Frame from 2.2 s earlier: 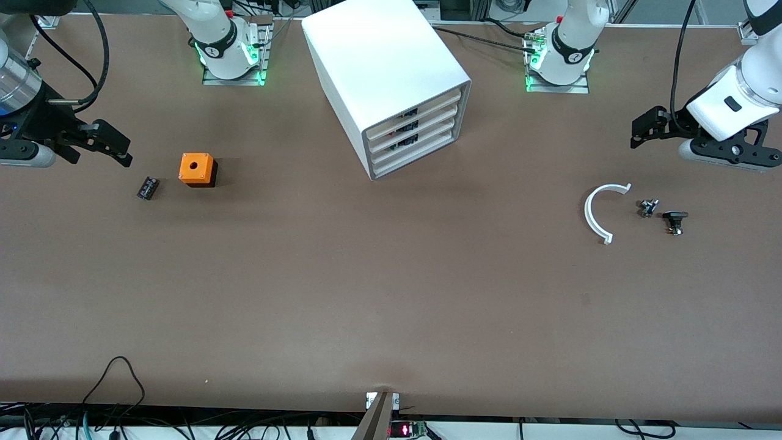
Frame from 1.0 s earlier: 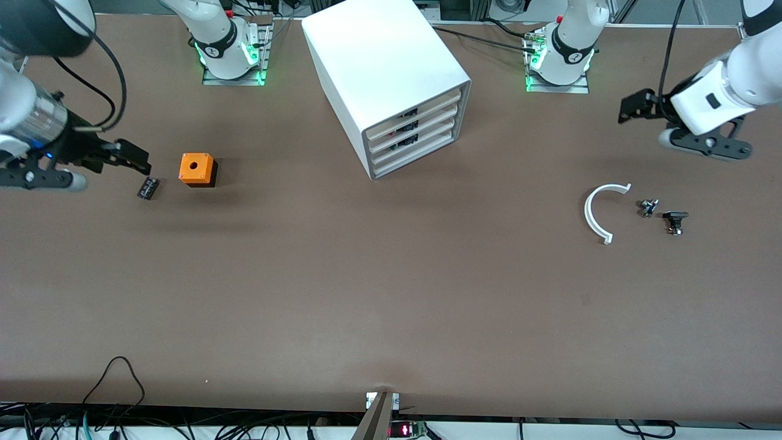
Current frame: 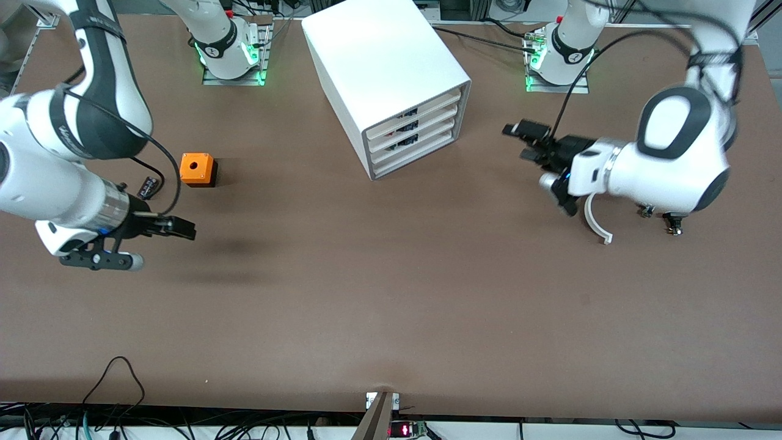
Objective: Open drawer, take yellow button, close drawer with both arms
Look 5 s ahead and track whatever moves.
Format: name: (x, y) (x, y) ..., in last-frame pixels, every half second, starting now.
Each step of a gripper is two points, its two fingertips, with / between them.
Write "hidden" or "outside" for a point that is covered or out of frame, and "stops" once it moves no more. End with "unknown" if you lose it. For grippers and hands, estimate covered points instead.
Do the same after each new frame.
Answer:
white top drawer: (393, 75) (393, 75) (393, 75) (393, 75) (393, 75) (393, 75) (396, 79) (407, 98) (423, 126) stops
yellow push button with black body: (406, 110) (406, 110) (406, 110) (406, 110) (406, 110) (406, 110) (407, 113) (417, 129) (434, 156) stops
robot's left gripper: (504, 130)/(520, 152) (468, 154)/(475, 177) (426, 135)/(434, 158) (434, 112)/(436, 129) (436, 104)/(438, 119) (432, 96)/(433, 107) (433, 101)/(434, 105) (450, 122)/(451, 127) (470, 151)/(470, 156) (480, 151)/(483, 172) (505, 150)/(516, 179)
robot's right gripper: (152, 232)/(191, 236) (179, 241)/(216, 251) (198, 243)/(233, 257) (226, 236)/(259, 253) (238, 230)/(271, 250) (244, 228)/(276, 250) (251, 228)/(282, 251) (267, 229)/(297, 254) (282, 226)/(310, 253) (312, 224)/(340, 251) (361, 208)/(388, 234)

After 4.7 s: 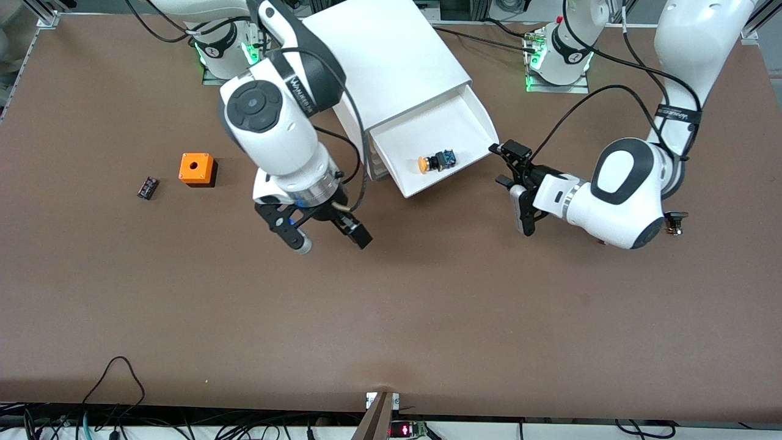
yellow push button with black body: (437, 161) (437, 161) (437, 161) (437, 161) (436, 157) (434, 151) (437, 147) (441, 144) (440, 142) (440, 141) (392, 176)
robot's left gripper: (490, 148)/(496, 176) (519, 156)/(535, 185) (553, 179)/(581, 207) (560, 217)/(594, 245) (557, 223)/(595, 247) (557, 223)/(594, 247) (557, 223)/(594, 247) (557, 223)/(594, 247) (557, 223)/(594, 247) (556, 223)/(593, 246) (538, 232)/(578, 238)
robot's right gripper: (333, 219)/(361, 245) (382, 198)/(408, 224) (414, 174)/(436, 202) (431, 167)/(449, 196) (431, 151)/(449, 180) (431, 143)/(449, 173) (437, 134)/(455, 165) (440, 127)/(456, 157) (445, 138)/(451, 149) (446, 130)/(454, 140) (402, 160)/(413, 169)

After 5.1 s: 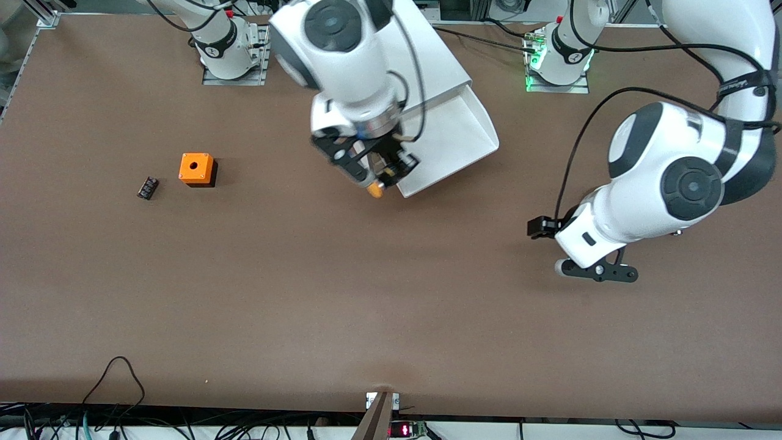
white top drawer: (426, 131) (426, 131) (426, 131) (423, 126) (410, 106) (402, 92) (399, 85) (396, 80) (394, 75) stops
yellow push button with black body: (385, 181) (283, 238) (213, 265) (194, 278) (181, 279) (182, 275) stops
robot's left gripper: (533, 234)/(573, 238) (478, 233)/(511, 224) (444, 191)/(476, 180) (438, 184)/(468, 171) (423, 165)/(454, 153) (415, 148)/(446, 137) (408, 139)/(441, 127) (404, 132)/(436, 121) (403, 131)/(436, 120) (407, 135)/(440, 124) (444, 155)/(481, 145)
robot's right gripper: (390, 166)/(401, 175) (286, 219)/(299, 225) (213, 245)/(226, 249) (192, 261)/(205, 263) (176, 264)/(187, 265) (179, 261)/(190, 262) (171, 264)/(195, 266) (141, 267)/(176, 269) (114, 251)/(153, 253) (102, 232)/(146, 235) (79, 202)/(125, 205)

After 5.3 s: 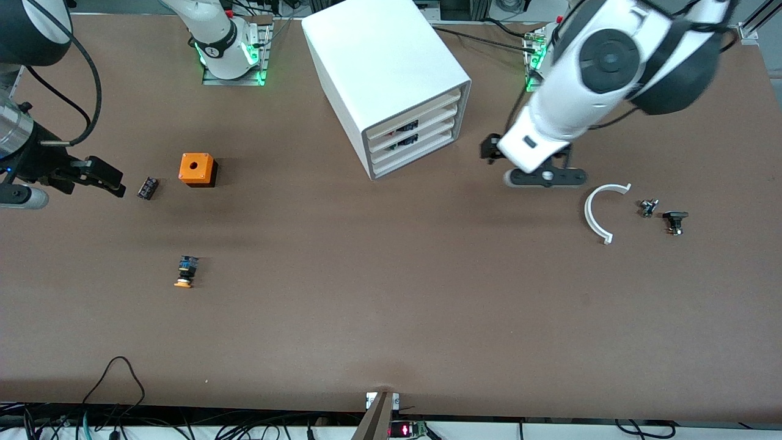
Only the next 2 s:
robot's left gripper: (491, 160)/(533, 160) (584, 164)/(629, 177) (621, 159)/(667, 171) (630, 154)/(676, 163) (637, 154)/(683, 161)
robot's right gripper: (73, 189)/(121, 193) (66, 172)/(115, 175) (70, 162)/(119, 164) stops

